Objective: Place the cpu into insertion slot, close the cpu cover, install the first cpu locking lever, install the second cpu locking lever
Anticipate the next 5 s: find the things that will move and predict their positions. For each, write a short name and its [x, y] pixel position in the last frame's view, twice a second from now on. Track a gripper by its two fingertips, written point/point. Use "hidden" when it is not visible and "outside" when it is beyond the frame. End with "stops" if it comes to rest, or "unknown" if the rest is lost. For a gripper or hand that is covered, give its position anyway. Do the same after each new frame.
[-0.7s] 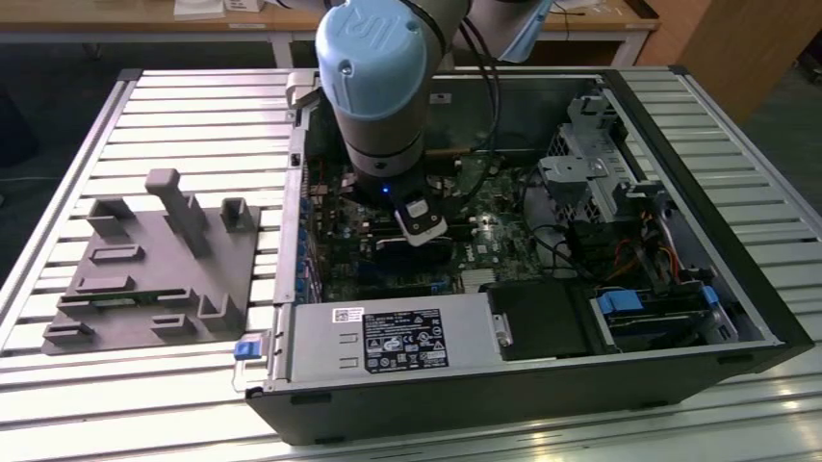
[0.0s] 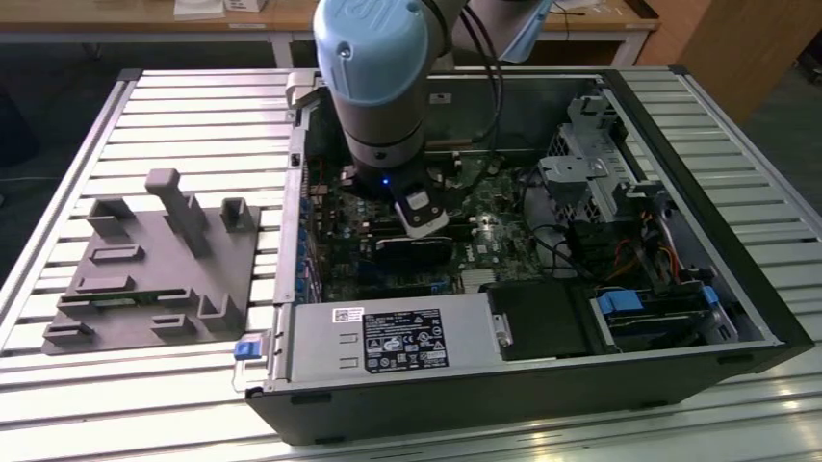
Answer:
cpu chip: [393, 223] [394, 218] [397, 214] [401, 212] [407, 209] [413, 206] [417, 202] [421, 197] [424, 193] stops
gripper: [399, 215]/[398, 214] [400, 210]/[399, 210] [403, 214]/[402, 214] [407, 216]/[407, 216] [413, 214]/[412, 214] [417, 212]/[417, 212] [419, 208]/[418, 208] [422, 205]/[422, 205] [425, 202]/[425, 202] stops

